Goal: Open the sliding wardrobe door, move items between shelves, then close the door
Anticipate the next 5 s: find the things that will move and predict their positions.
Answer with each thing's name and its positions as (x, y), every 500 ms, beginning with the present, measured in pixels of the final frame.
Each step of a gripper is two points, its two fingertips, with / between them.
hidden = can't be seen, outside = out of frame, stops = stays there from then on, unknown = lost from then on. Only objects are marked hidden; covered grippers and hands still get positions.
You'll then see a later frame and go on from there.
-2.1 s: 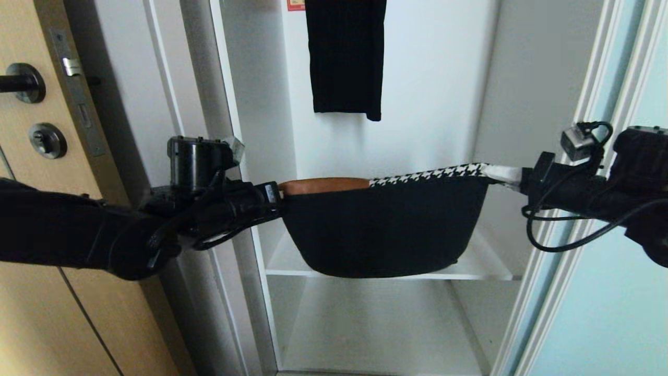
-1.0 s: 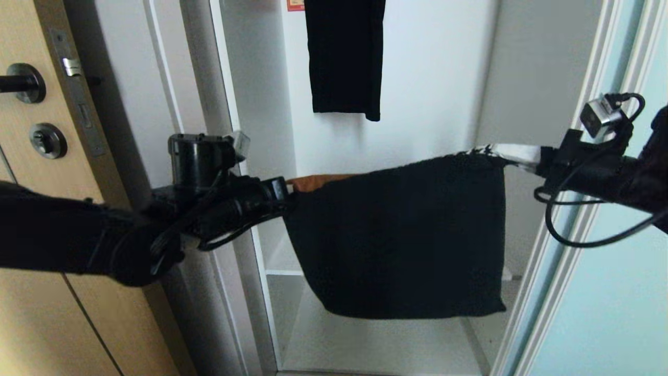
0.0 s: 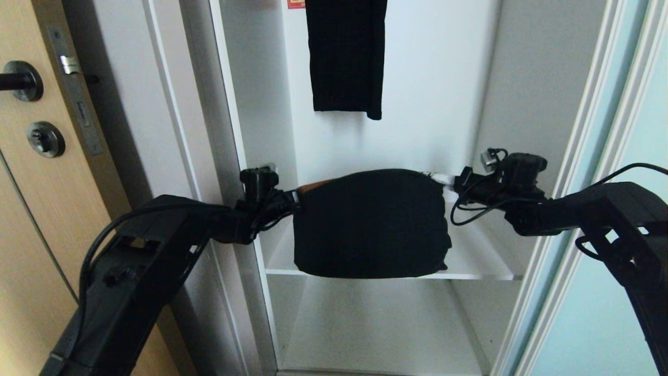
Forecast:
houndstooth patchwork cushion: (372, 223) (364, 219) (363, 213) (375, 207) (379, 221) (373, 243) (370, 252) (368, 261) (368, 268) (369, 273) (361, 282)
robot's left gripper: (290, 194)/(290, 194) (288, 233)/(288, 233) (290, 247)/(291, 247) (289, 216)/(290, 216) (289, 193)/(289, 193) (289, 194)/(290, 194) (290, 197)/(291, 197) (290, 197)/(290, 197) (293, 196)/(294, 196) (298, 193)/(298, 193) (300, 193)/(300, 193)
robot's right gripper: (438, 172)/(438, 174) (440, 200)/(440, 201) (446, 207)/(446, 208) (452, 202)/(452, 203) (465, 188)/(465, 188) (463, 193)/(463, 194) (447, 213)/(447, 213) (433, 215)/(436, 223) (414, 224)/(433, 225) (400, 225)/(426, 214) (406, 215)/(435, 207)

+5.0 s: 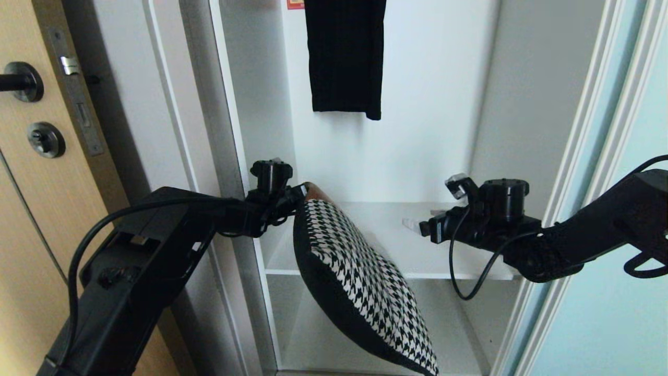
houndstooth patchwork cushion: (361, 282) (357, 286) (336, 286) (313, 285) (306, 289) stops
robot's left gripper: (300, 193)/(300, 193) (302, 196)/(302, 196) (300, 195)/(300, 195) (291, 180)/(291, 180) (289, 186)/(289, 186) (285, 188)/(286, 188) stops
robot's right gripper: (406, 215)/(435, 207) (400, 218)/(425, 212) (402, 229)/(426, 218) (394, 239)/(418, 222) (389, 255)/(412, 239) (383, 259)/(406, 249) (378, 265)/(403, 259) (381, 270)/(409, 266) (376, 266)/(402, 260) (370, 264)/(394, 258) (371, 263)/(389, 258)

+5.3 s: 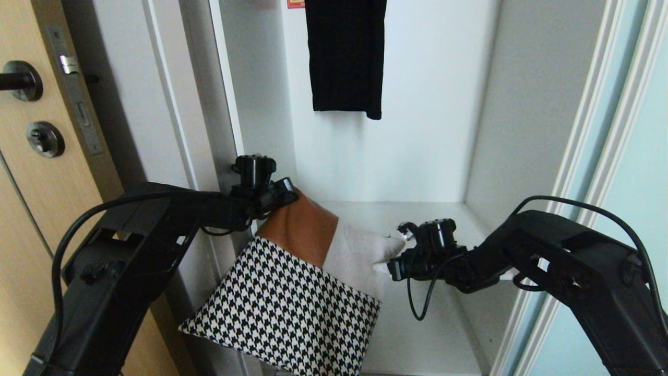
houndstooth patchwork cushion: (306, 289) (316, 281) (333, 269) (369, 251) (372, 260) (372, 265) (372, 268) stops
robot's left gripper: (282, 187)/(283, 187) (282, 186)/(282, 186) (280, 181)/(281, 181) (288, 182)/(288, 182) (284, 193)/(285, 193) (263, 178)/(283, 174) (277, 184)/(304, 176) (322, 205)/(323, 205) (330, 247)/(330, 247) (312, 239)/(312, 239) (306, 231)/(306, 231)
robot's right gripper: (374, 262)/(385, 259) (380, 250)/(381, 250) (392, 209)/(393, 209) (409, 183)/(409, 183) (413, 190)/(413, 190) (412, 199)/(412, 199) (412, 200)/(412, 201) (412, 201)/(412, 201) (412, 199)/(412, 199) (412, 198)/(412, 199) (418, 194)/(418, 194)

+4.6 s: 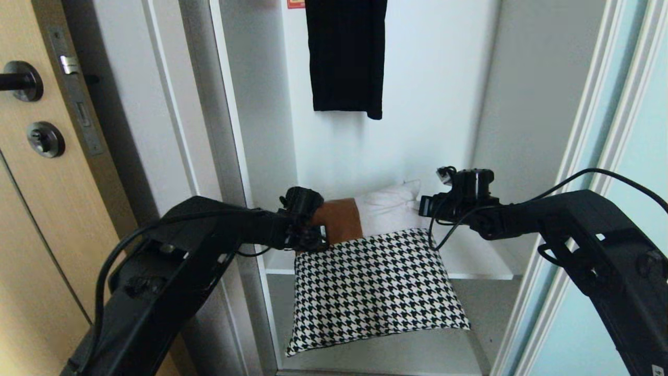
houndstooth patchwork cushion: (372, 269) (377, 268) (383, 266) (386, 266) (391, 266) (399, 264) (405, 271) (408, 273) (409, 272) (408, 274) (406, 277)
robot's left gripper: (310, 237)/(311, 237) (305, 233)/(306, 233) (306, 224)/(306, 224) (320, 239)/(320, 239) (328, 257)/(328, 257) (319, 226)/(320, 226) (318, 230)/(319, 230) (317, 228)/(318, 228) (328, 229)/(328, 228) (329, 237)/(329, 237) (321, 247)/(322, 247)
robot's right gripper: (412, 198)/(412, 198) (420, 191)/(421, 191) (420, 190)/(420, 190) (418, 192)/(419, 192) (424, 186)/(424, 186) (425, 183)/(425, 184) (426, 184)/(426, 184) (425, 183)/(426, 183) (422, 183)/(423, 183) (422, 186)/(422, 187) (421, 191)/(421, 191)

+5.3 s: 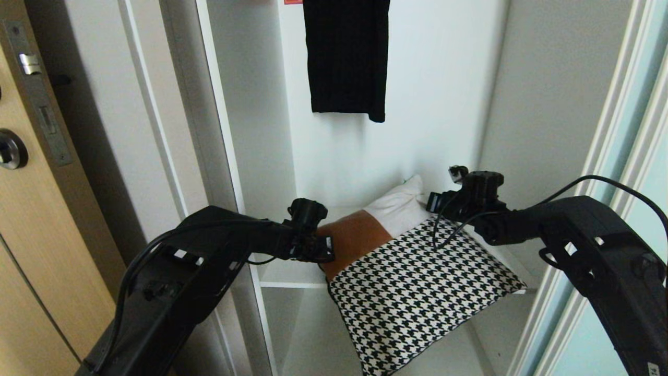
robot's left gripper: (318, 248)/(318, 248) (320, 240)/(320, 240) (331, 234)/(332, 233) (332, 247)/(332, 247) (329, 254)/(330, 254) (325, 259)/(326, 259) stops
robot's right gripper: (419, 193)/(419, 193) (418, 195)/(418, 195) (415, 196)/(416, 196) (415, 198)/(416, 198) (413, 197)/(419, 198) (416, 186)/(433, 188) (431, 173)/(454, 177) (452, 195)/(479, 202) (477, 218)/(504, 232) (482, 246)/(508, 264) (479, 257)/(505, 277)

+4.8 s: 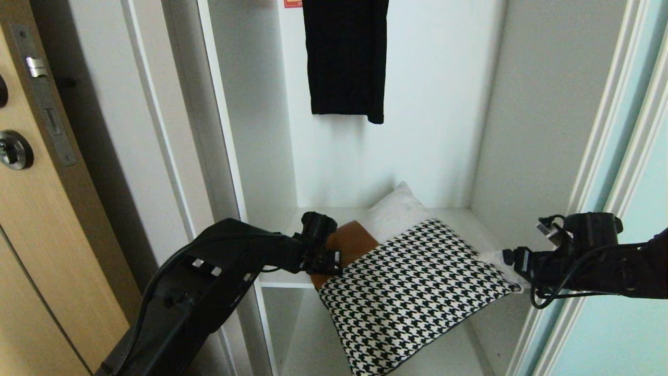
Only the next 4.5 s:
houndstooth patchwork cushion: (400, 281) (400, 281) (400, 281) (400, 281) (400, 281) (400, 281) (399, 280) (397, 271) (395, 256) (397, 247)
robot's left gripper: (323, 262)/(324, 262) (323, 262)/(324, 262) (323, 262)/(324, 262) (323, 262)/(324, 262) (323, 262)/(324, 262) (323, 261)/(324, 261) (323, 261)/(324, 261) (323, 258)/(323, 258) (323, 245)/(324, 245) (324, 238)/(325, 238)
robot's right gripper: (479, 252)/(504, 272) (483, 264)/(512, 284) (492, 273)/(521, 295) (476, 279)/(504, 302) (469, 277)/(496, 300) (466, 280)/(489, 298) (474, 285)/(477, 288) (475, 260)/(476, 261) (470, 219)/(471, 220) (461, 208)/(463, 208)

